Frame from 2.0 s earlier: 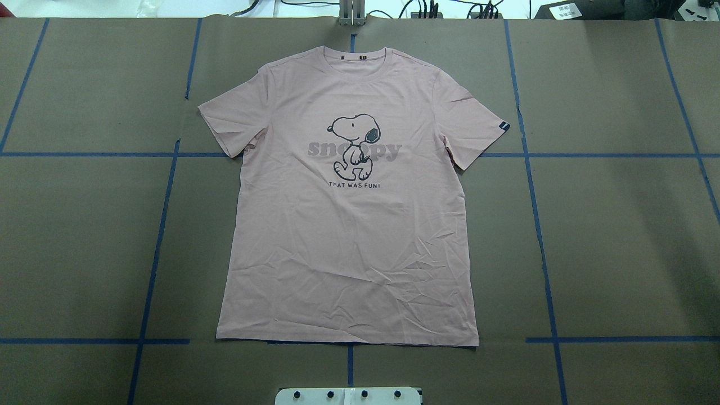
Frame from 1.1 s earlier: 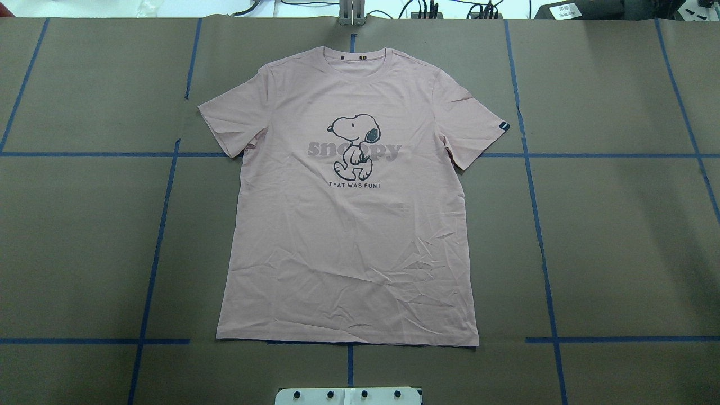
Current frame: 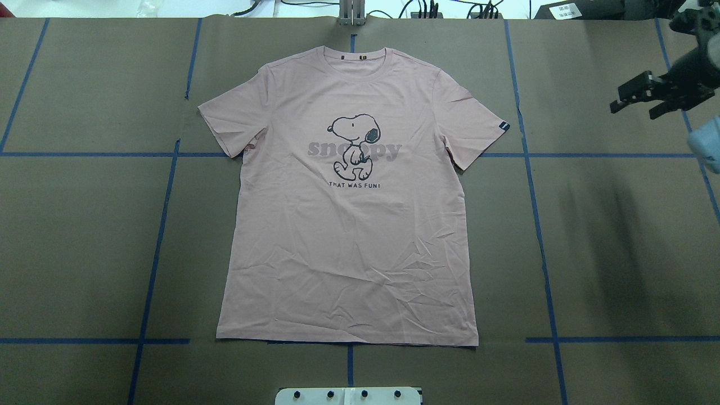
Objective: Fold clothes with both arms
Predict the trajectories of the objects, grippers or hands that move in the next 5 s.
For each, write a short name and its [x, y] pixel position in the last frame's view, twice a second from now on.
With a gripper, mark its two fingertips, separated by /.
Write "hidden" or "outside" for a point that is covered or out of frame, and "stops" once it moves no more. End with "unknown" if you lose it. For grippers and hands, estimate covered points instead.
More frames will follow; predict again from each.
robot's right gripper: [606, 109]/[643, 115] [520, 110]/[552, 122] [501, 122]/[527, 133] [499, 120]/[523, 130] [500, 122]/[520, 130] [496, 121]/[516, 129] [498, 123]/[514, 128] [505, 125]/[506, 125] [471, 107]/[472, 108] [422, 98]/[423, 98] [407, 96]/[414, 100]

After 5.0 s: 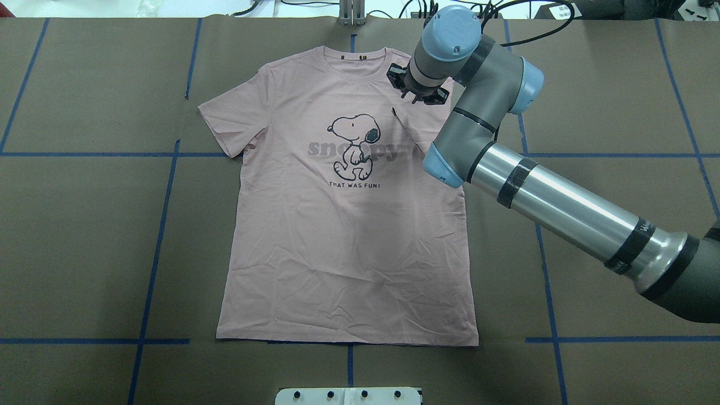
robot's left gripper: outside [37, 93]/[76, 95] [150, 99]/[186, 101] [186, 113]/[215, 115] [195, 116]/[214, 117] [198, 111]/[210, 112] [208, 105]/[208, 105] [262, 93]/[263, 93] [297, 91]/[297, 91] [299, 102]/[316, 100] [294, 153]/[327, 147]
robot's right gripper: [405, 95]/[415, 100] [397, 86]/[431, 104] [427, 98]/[462, 118] [434, 103]/[469, 122] [436, 104]/[471, 122] [437, 106]/[472, 124] [435, 109]/[471, 126] [433, 107]/[469, 125] [433, 108]/[468, 125] [430, 110]/[466, 127] [412, 170]/[447, 193]

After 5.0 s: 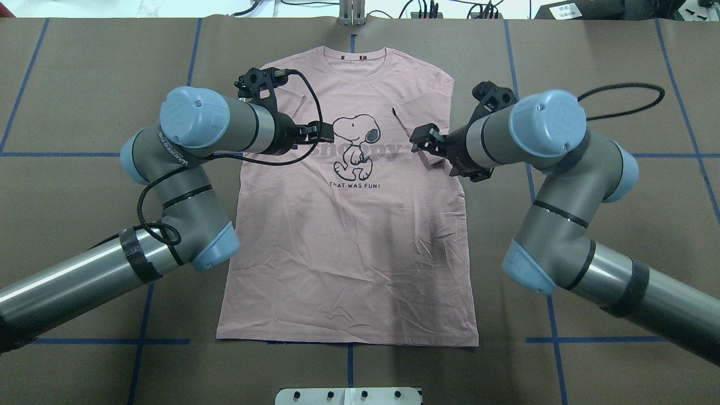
robot's left gripper: [291, 157]/[323, 151] [268, 182]/[298, 177] [265, 181]/[295, 177] [265, 181]/[295, 176] [264, 181]/[295, 175] [261, 178]/[292, 171] [244, 238]/[278, 227] [225, 297]/[260, 285] [215, 314]/[251, 301] [210, 319]/[247, 305] [207, 322]/[243, 309]
robot's right gripper: [411, 179]/[446, 201] [413, 277]/[450, 303] [447, 316]/[474, 340] [457, 330]/[484, 353] [464, 338]/[484, 354] [471, 345]/[473, 347] [468, 341]/[468, 341] [466, 338]/[466, 338] stops

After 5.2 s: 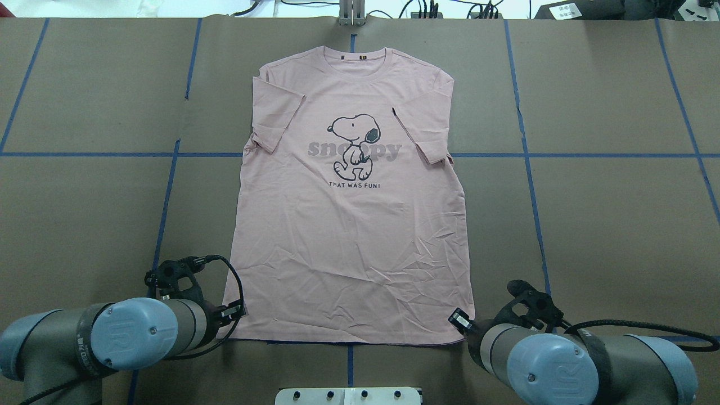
pink Snoopy T-shirt: [350, 200] [350, 200] [350, 200] [350, 201] [351, 208] [356, 222] [356, 201] [356, 168] [357, 150] [355, 146] [354, 143]
robot's left gripper: [208, 324]/[242, 311] [212, 334]/[238, 323] [216, 337]/[235, 329] [225, 337]/[226, 337] [226, 346]/[226, 346] [234, 362]/[234, 362] [262, 283]/[262, 283] [256, 170]/[256, 170] [242, 114]/[243, 114] [246, 95]/[247, 95] [247, 93]/[247, 93]
robot's right gripper: [467, 333]/[468, 333] [467, 333]/[467, 333] [467, 333]/[467, 333] [466, 333]/[466, 333] [474, 340]/[475, 340] [496, 350]/[496, 350] [471, 266]/[472, 267] [477, 163]/[477, 163] [476, 107]/[476, 107] [463, 93]/[463, 93] [461, 87]/[461, 87]

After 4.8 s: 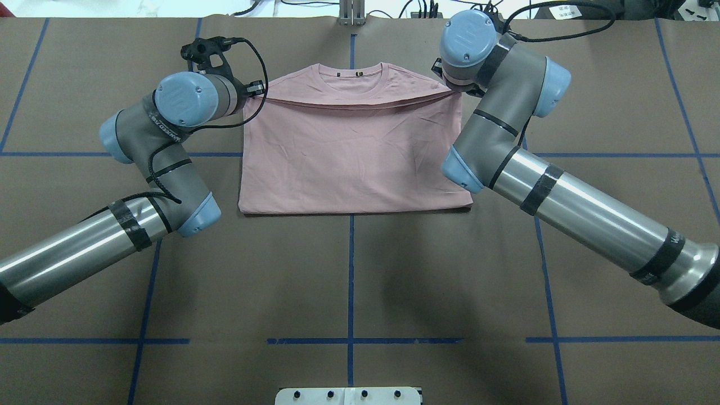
pink Snoopy T-shirt: [354, 144] [354, 143] [354, 142] [354, 142] [354, 142] [354, 142] [354, 142] [354, 142] [360, 151] [374, 177] [388, 203]
robot's left gripper: [247, 93]/[248, 93] [247, 92]/[248, 92] [248, 90]/[248, 90] [242, 90]/[252, 87] [237, 88]/[249, 84] [226, 88]/[238, 84] [218, 94]/[230, 90] [217, 94]/[229, 90] [212, 97]/[224, 93] [214, 97]/[226, 93] [234, 101]/[246, 97]
robot's right gripper: [461, 89]/[461, 89] [461, 87]/[461, 87] [460, 92]/[461, 92] [445, 91]/[464, 101] [440, 114]/[475, 134] [452, 166]/[480, 188] [457, 187]/[476, 204] [460, 192]/[478, 207] [466, 201]/[466, 202] [469, 241]/[469, 242] [482, 370]/[483, 370]

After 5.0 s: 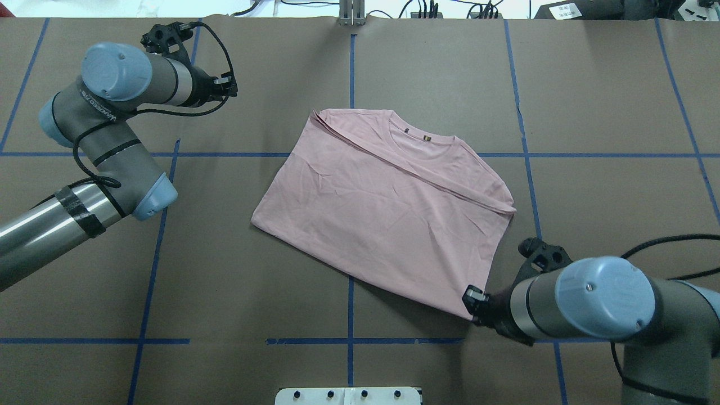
pink Snoopy T-shirt: [389, 205] [416, 276] [416, 276] [416, 276] [416, 276] [416, 276] [416, 276] [416, 274] [391, 257] [358, 225] [328, 188]
robot's left gripper: [236, 102]/[249, 98] [249, 130]/[273, 119] [261, 211]/[298, 195] [264, 249]/[296, 237] [266, 258]/[294, 249] [266, 261]/[292, 253] [268, 261]/[289, 255] [275, 259]/[276, 259] [259, 213]/[260, 213] [258, 122]/[258, 122] [255, 78]/[255, 78]
robot's right gripper: [484, 380]/[485, 380] [476, 384]/outside [465, 254]/[505, 291] [469, 226]/[508, 262] [469, 225]/[508, 261] [469, 226]/[508, 261] [469, 225]/[508, 261] [469, 226]/[507, 261] [469, 225]/[507, 260] [472, 217]/[510, 253] [473, 214]/[510, 251]

